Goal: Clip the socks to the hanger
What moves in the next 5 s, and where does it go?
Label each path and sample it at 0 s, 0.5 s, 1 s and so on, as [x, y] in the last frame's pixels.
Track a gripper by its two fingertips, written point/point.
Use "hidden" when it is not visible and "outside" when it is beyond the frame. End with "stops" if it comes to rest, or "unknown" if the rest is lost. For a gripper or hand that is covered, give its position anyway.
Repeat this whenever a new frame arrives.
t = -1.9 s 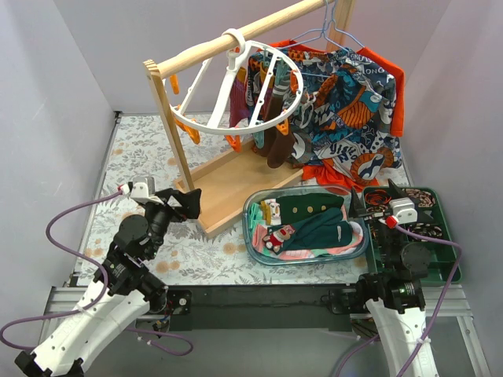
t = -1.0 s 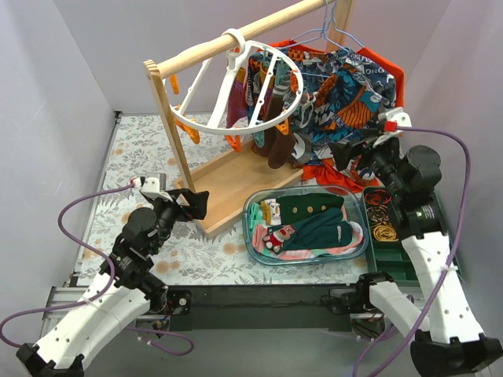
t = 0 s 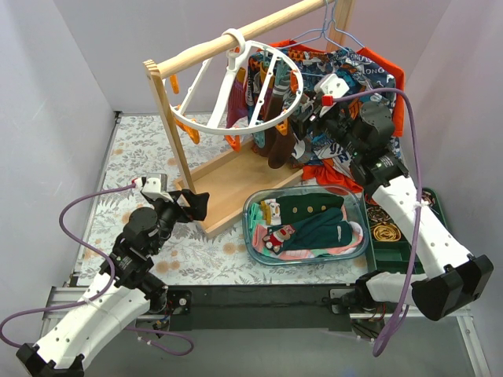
yellow-orange clothes peg: [282, 126] [283, 125] [286, 123] [288, 121] stops
robot's left gripper: [180, 191]/[208, 192] [180, 191]/[208, 192] [181, 192]/[209, 193] [186, 194]/[213, 196] [194, 195]/[220, 199] [202, 192]/[227, 196] [195, 187]/[220, 192] stops
robot's right gripper: [283, 112]/[303, 92] [281, 106]/[299, 90] [286, 101]/[294, 94] [288, 100]/[294, 96] [287, 104]/[293, 101] [287, 106]/[293, 102] [286, 104]/[298, 97] [284, 101]/[302, 91] [284, 100]/[303, 86] [286, 97]/[301, 85] [289, 94]/[296, 89]

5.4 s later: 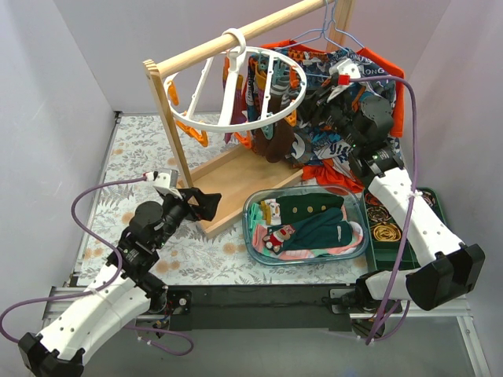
dark green sock with yellow buttons: [302, 209] [302, 209] [302, 209] [302, 209] [302, 209] [302, 209] [299, 206] [295, 204] [287, 208] [277, 207] [276, 220]
robot's left gripper: [195, 189]/[220, 193] [207, 198]/[232, 203] [233, 217]/[256, 224] [263, 216]/[284, 221] [268, 217]/[285, 219] [277, 211]/[285, 212] [279, 209]/[280, 210] [272, 193]/[273, 194] [266, 187]/[266, 189] [284, 203]/[285, 208] [281, 218]/[296, 237]
robot's right gripper: [290, 95]/[296, 91] [291, 95]/[296, 93] [290, 97]/[295, 96] [291, 100]/[296, 98] [291, 102]/[295, 100] stops

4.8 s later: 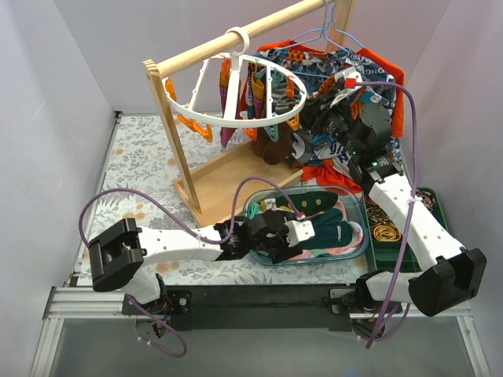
dark green sock with yellow buttons: [275, 219] [279, 221] [279, 221] [279, 221] [278, 221] [276, 217] [274, 194] [279, 174] [288, 161] stops
robot's left gripper: [286, 231]/[292, 250] [281, 202]/[301, 210] [287, 200]/[299, 204] [277, 219]/[288, 222] [280, 223]/[283, 224] [275, 215]/[277, 215] [275, 170]/[277, 170] [287, 151]/[288, 152] [287, 135]/[288, 136] [290, 133]/[291, 134] [289, 129]/[290, 130]

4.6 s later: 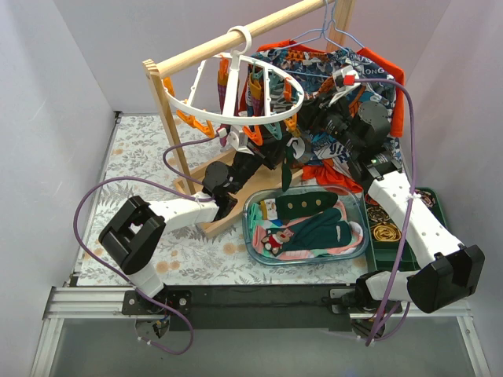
robot's right gripper: [287, 106]/[291, 104] [286, 106]/[290, 104] [286, 105]/[290, 103] [285, 105]/[289, 103] [285, 106]/[289, 104] [285, 106]/[289, 104] [285, 106]/[289, 103] [285, 106]/[289, 104] [285, 106]/[289, 104] [285, 106]/[289, 104] [287, 114]/[300, 108]

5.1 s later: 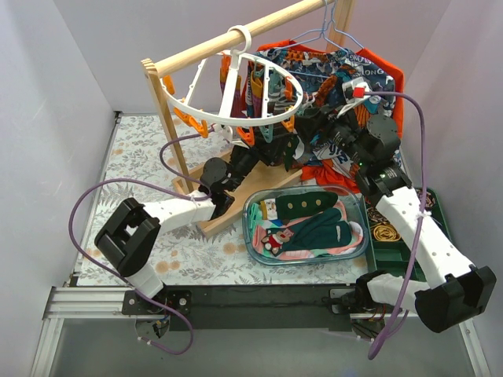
robot's left gripper: [282, 128]/[291, 132] [264, 141]/[279, 148] [245, 168]/[266, 171] [220, 195]/[245, 198] [213, 201]/[241, 203] [214, 201]/[241, 204] [215, 202]/[242, 205] [223, 203]/[249, 208] [256, 203]/[282, 199] [264, 211]/[279, 206] [275, 206]/[277, 206]
robot's right gripper: [290, 117]/[306, 110] [305, 133]/[322, 125] [287, 132]/[306, 117] [278, 130]/[302, 115] [269, 127]/[292, 113] [273, 119]/[293, 109] [278, 116]/[286, 113] [278, 116]/[285, 113] [277, 118]/[284, 116] [276, 120]/[282, 117] [275, 122]/[281, 119]

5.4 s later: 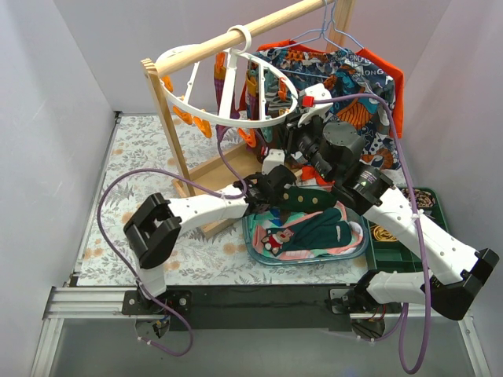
dark green sock with yellow buttons: [299, 199] [290, 187] [306, 221] [305, 223] [305, 222] [305, 222] [305, 222] [305, 219] [276, 191] [272, 172] [274, 167]
robot's left gripper: [271, 192]/[272, 192] [263, 175]/[264, 176] [289, 223]/[290, 227] [291, 215]/[304, 230] [272, 210]/[286, 208] [278, 216]/[291, 214] [288, 221]/[292, 220] [280, 208]/[281, 207] [270, 169]/[271, 169] [268, 149]/[269, 150] [275, 143]/[276, 144]

